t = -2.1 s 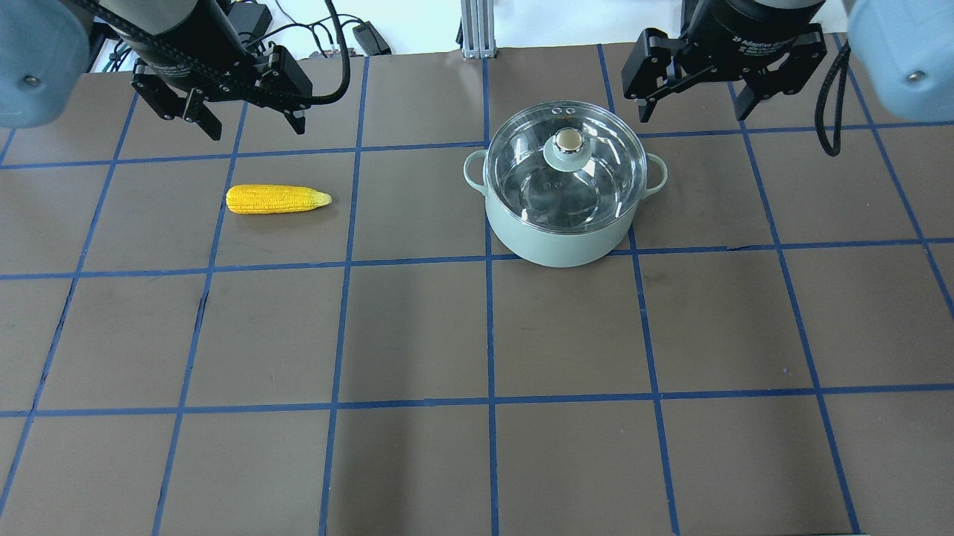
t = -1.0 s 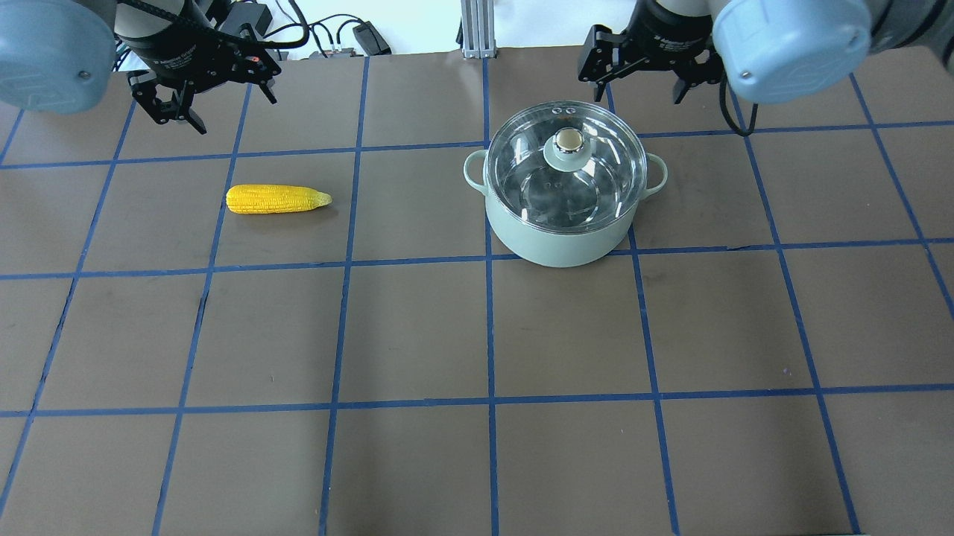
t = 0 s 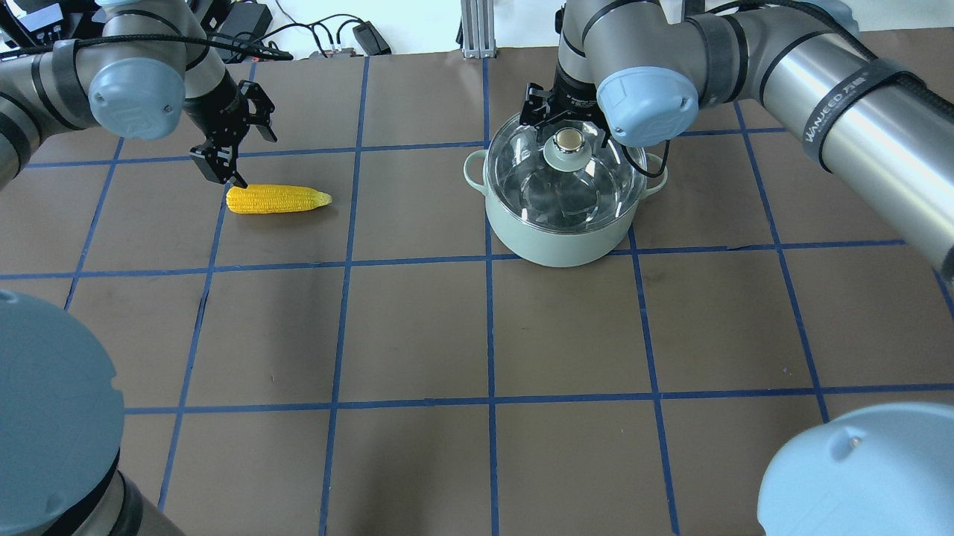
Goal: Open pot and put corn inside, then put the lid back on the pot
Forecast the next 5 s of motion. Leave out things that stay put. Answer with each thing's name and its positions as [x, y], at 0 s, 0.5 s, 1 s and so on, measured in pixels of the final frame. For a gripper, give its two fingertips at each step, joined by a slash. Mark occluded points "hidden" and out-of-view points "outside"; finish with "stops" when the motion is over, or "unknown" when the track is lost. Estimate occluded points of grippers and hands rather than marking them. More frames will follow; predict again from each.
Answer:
yellow corn cob: [277, 199] [277, 199] [277, 199] [277, 199] [275, 193] [268, 174] [274, 156] [352, 141] [429, 126] [502, 124] [555, 140]
glass pot lid: [566, 165] [566, 165] [567, 162] [583, 146] [655, 132] [775, 135] [878, 138] [878, 143] [878, 148] stops
robot's left gripper: [244, 185]/[270, 143] [254, 194]/[274, 154] [256, 201]/[273, 162] [262, 215]/[279, 176] [270, 214]/[281, 188] [262, 198]/[269, 179] [267, 155]/[271, 139] [334, 140]/[338, 121] [413, 133]/[416, 113] [491, 138]/[493, 116] [538, 150]/[541, 129]
robot's right gripper: [541, 137]/[599, 143] [547, 142]/[590, 147] [552, 143]/[583, 147] [561, 119]/[593, 121] [673, 91]/[709, 91] [819, 96]/[857, 93] [867, 114]/[904, 109] [867, 118]/[904, 113] [864, 123]/[900, 119] stops

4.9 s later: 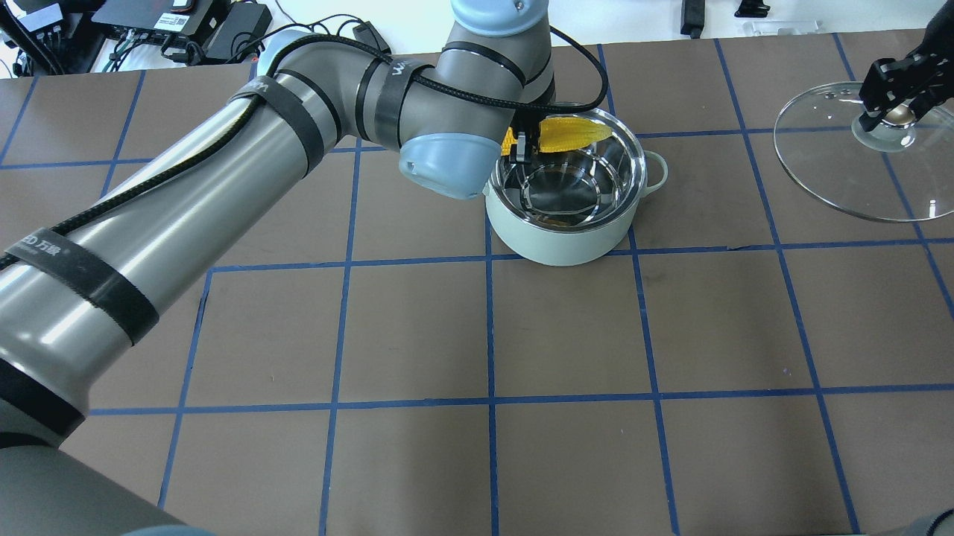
yellow corn cob: [552, 136] [567, 153] [569, 160] [572, 166] [575, 171] [578, 171] [563, 181] stops
glass pot lid: [878, 150] [878, 150] [878, 150] [878, 150] [878, 150] [878, 150] [878, 150] [867, 143] [804, 129] [714, 132] [624, 135]
robot's left gripper: [531, 148]/[533, 127] [549, 166]/[550, 146] [549, 180]/[550, 161] [548, 188]/[549, 169] [561, 182]/[561, 164] [563, 182]/[564, 160] [550, 176]/[552, 138] [544, 163]/[549, 110] [486, 135]/[510, 78] [353, 81]/[403, 37] [244, 65]/[315, 42]
robot's right gripper: [864, 126]/[900, 122] [864, 126]/[900, 122] [863, 126]/[899, 122] [864, 126]/[900, 121] [864, 126]/[900, 121] [864, 126]/[901, 121] [864, 126]/[900, 121] [859, 119]/[896, 115] [793, 101]/[830, 97] [708, 91]/[745, 90] [598, 99]/[632, 103]

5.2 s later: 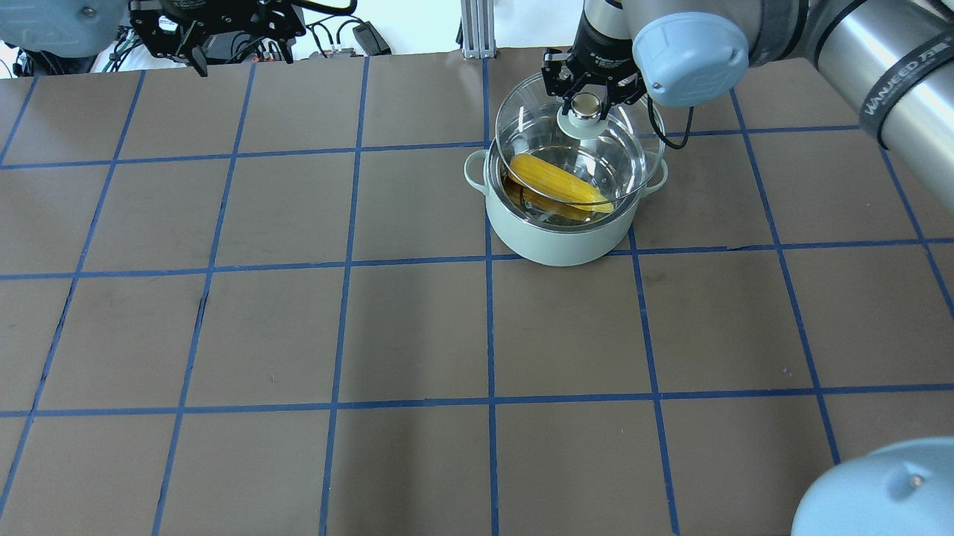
glass pot lid: [580, 137] [575, 148] [569, 158] stops
robot's left gripper: [207, 70]/[285, 58] [190, 85]/[272, 80] [227, 127]/[302, 121] [231, 140]/[304, 136] [219, 142]/[293, 137] [221, 150]/[295, 145] [222, 155]/[295, 150] [223, 156]/[297, 151] [226, 155]/[299, 150] stops
robot's right gripper: [568, 109]/[600, 114] [556, 126]/[588, 130] [556, 132]/[587, 137] [556, 141]/[587, 146] [556, 142]/[587, 146] [555, 140]/[586, 145] [548, 137]/[595, 145] [542, 129]/[601, 139] [544, 134]/[598, 143] [542, 134]/[588, 142] [536, 130]/[583, 139]

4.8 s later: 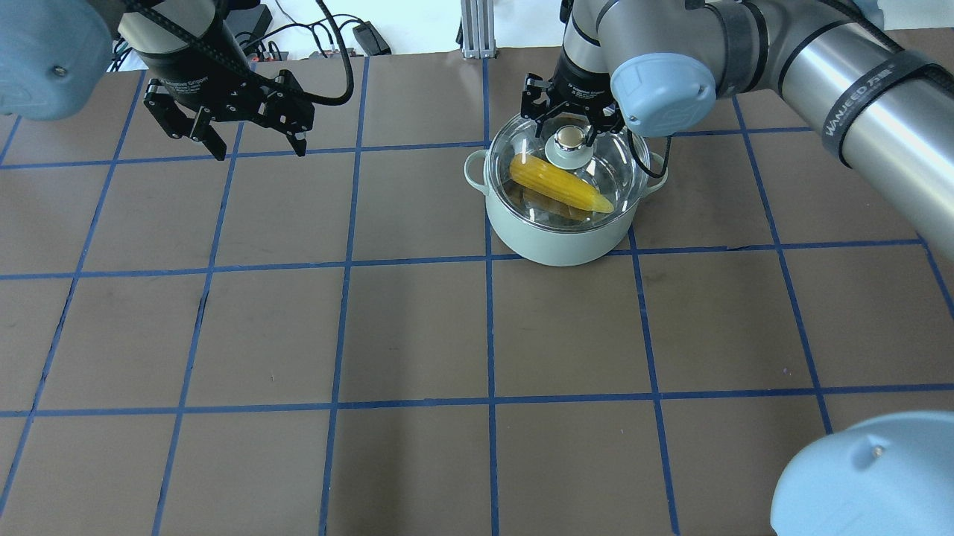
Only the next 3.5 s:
robot's right gripper: [538, 132]/[585, 141] [535, 128]/[583, 137] [554, 113]/[612, 116] [610, 95]/[686, 90] [628, 118]/[707, 108] [628, 120]/[707, 110] [629, 118]/[709, 107] [631, 111]/[711, 100]

